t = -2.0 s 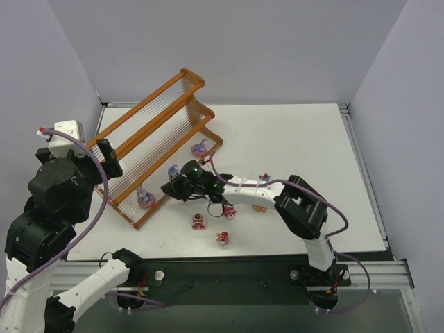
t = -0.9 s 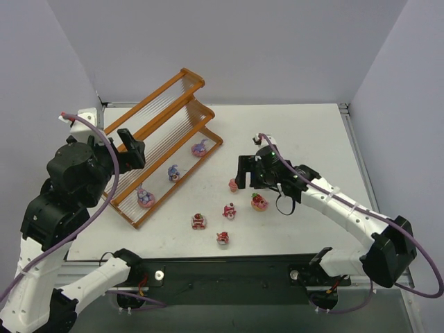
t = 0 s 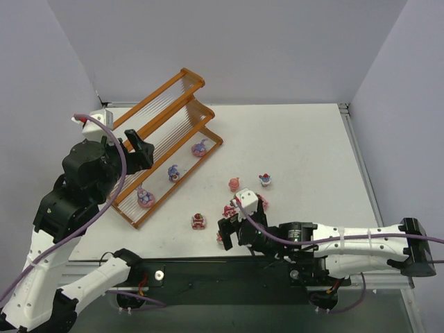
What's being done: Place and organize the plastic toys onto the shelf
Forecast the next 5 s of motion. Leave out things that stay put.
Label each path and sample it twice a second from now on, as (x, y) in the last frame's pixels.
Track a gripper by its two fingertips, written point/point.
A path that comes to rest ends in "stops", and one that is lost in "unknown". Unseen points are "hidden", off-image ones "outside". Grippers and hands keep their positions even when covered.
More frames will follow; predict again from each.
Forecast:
robot's left gripper: (127, 149)/(153, 144) (114, 172)/(138, 170) (108, 183)/(132, 183) (107, 184)/(131, 185) (106, 185)/(130, 186) (100, 188)/(125, 188) (74, 197)/(99, 192) (55, 209)/(81, 201) (45, 216)/(71, 208) stops
robot's right gripper: (220, 230)/(242, 217) (214, 240)/(235, 235) (219, 234)/(237, 234) (217, 235)/(232, 235) (219, 231)/(228, 231) (215, 231)/(224, 230) (184, 203)/(192, 200) (139, 180)/(147, 175) (119, 173)/(127, 168) stops

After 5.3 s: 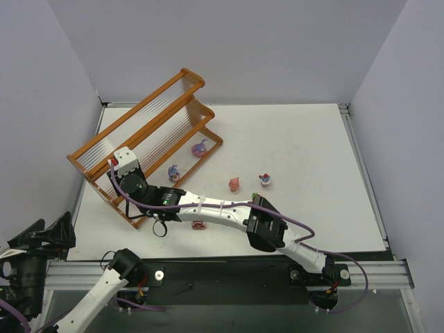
robot's left gripper: (43, 217)/(68, 209) (42, 217)/(68, 209) (40, 219)/(66, 211) (39, 219)/(64, 211) (38, 220)/(64, 211) (39, 219)/(64, 211) (38, 220)/(63, 212) (44, 218)/(68, 212) (62, 211)/(88, 206) stops
robot's right gripper: (116, 175)/(124, 170) (117, 174)/(125, 169) (114, 173)/(125, 167) (113, 172)/(124, 166) (112, 172)/(125, 165) (117, 176)/(130, 168) (123, 174)/(128, 171) (134, 173)/(134, 173) (131, 173)/(131, 173) (130, 180)/(130, 180) (128, 175)/(128, 175)

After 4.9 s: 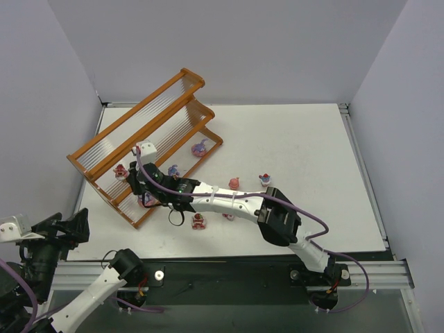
pink and red figurine in a cream cup: (121, 172) (123, 169) (135, 162) (137, 163) hidden hidden hidden hidden hidden (154, 217) (153, 236)
robot's left gripper: (61, 211)/(87, 206) (60, 211)/(86, 206) (61, 211)/(86, 206) (60, 211)/(86, 205) (58, 210)/(83, 205) (55, 211)/(80, 206) (55, 212)/(79, 206) (57, 212)/(81, 206) (86, 209)/(107, 212) (132, 209)/(144, 220) (145, 216)/(154, 224)
robot's right gripper: (129, 177)/(129, 177) (129, 174)/(129, 174) (135, 177)/(137, 176) (130, 164)/(147, 161) (130, 160)/(146, 159) (127, 158)/(145, 156) (133, 157)/(140, 156) (135, 163)/(144, 160) (149, 185)/(157, 179) (154, 234)/(156, 222) (154, 243)/(155, 231)

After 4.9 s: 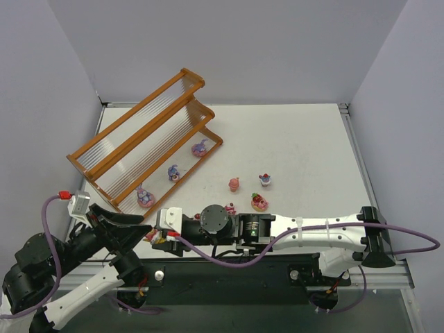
pink and red figurine in a cream cup: (153, 237) (153, 235) (151, 230) (150, 224) (153, 215) (155, 211) (154, 209) (154, 208) (154, 206) (151, 198) (140, 182)
robot's left gripper: (145, 215)/(153, 224) (144, 217)/(153, 223) (148, 218)/(150, 219) (147, 212)/(149, 213) (147, 200)/(150, 202) (151, 198)/(154, 199) (149, 197)/(153, 199) (149, 197)/(153, 199) (148, 197)/(151, 198) (129, 192)/(150, 198) (90, 195)/(113, 197)
robot's right gripper: (154, 243)/(155, 231) (152, 241)/(153, 229) (153, 239)/(155, 226) (151, 233)/(154, 221) (152, 221)/(165, 195) (151, 221)/(164, 195) (146, 221)/(157, 198) (147, 221)/(158, 200) (149, 216)/(154, 207) (144, 211)/(150, 201) (138, 190)/(145, 183)

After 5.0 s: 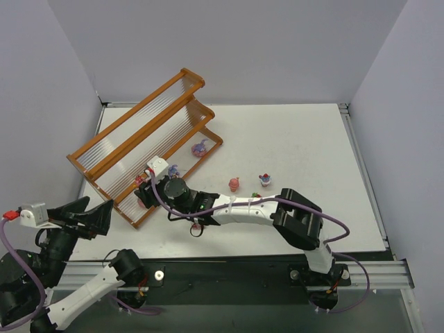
pink and red figurine in a cream cup: (141, 182) (125, 167) (127, 171) (125, 171) (121, 173) stops
robot's left gripper: (90, 195)/(113, 197) (81, 195)/(107, 196) (71, 194)/(96, 195) (70, 193)/(95, 195) (69, 193)/(94, 195) (69, 193)/(94, 195) (68, 193)/(93, 194) (67, 193)/(92, 194) (64, 194)/(88, 194) (82, 194)/(106, 194) (96, 196)/(120, 197)
robot's right gripper: (138, 190)/(145, 183) (121, 172)/(128, 166) (123, 177)/(131, 172) (120, 177)/(128, 172) (116, 179)/(124, 173) (115, 179)/(123, 173) (113, 182)/(125, 172) (113, 187)/(129, 174) (121, 194)/(140, 177) (175, 185)/(198, 174) (236, 183)/(253, 182)

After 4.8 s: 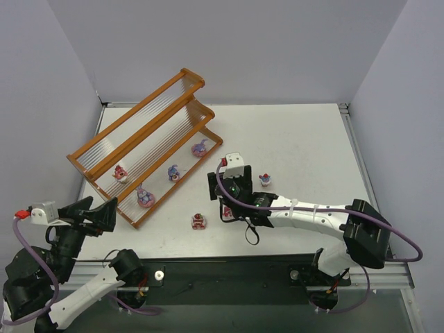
robot's left gripper: (93, 195)/(117, 195) (101, 196)/(125, 197) (103, 196)/(126, 198) (103, 196)/(126, 198) (102, 197)/(126, 198) (104, 197)/(128, 198) (102, 195)/(126, 196) (98, 194)/(122, 195) stops
robot's right gripper: (216, 182)/(236, 178) (252, 177)/(269, 179) (259, 179)/(274, 181) (258, 180)/(273, 181) (261, 179)/(270, 179) (229, 158)/(239, 157) (174, 154)/(183, 150) (152, 153)/(161, 149) (150, 152)/(158, 147) (152, 148)/(160, 143) (152, 146)/(161, 142)

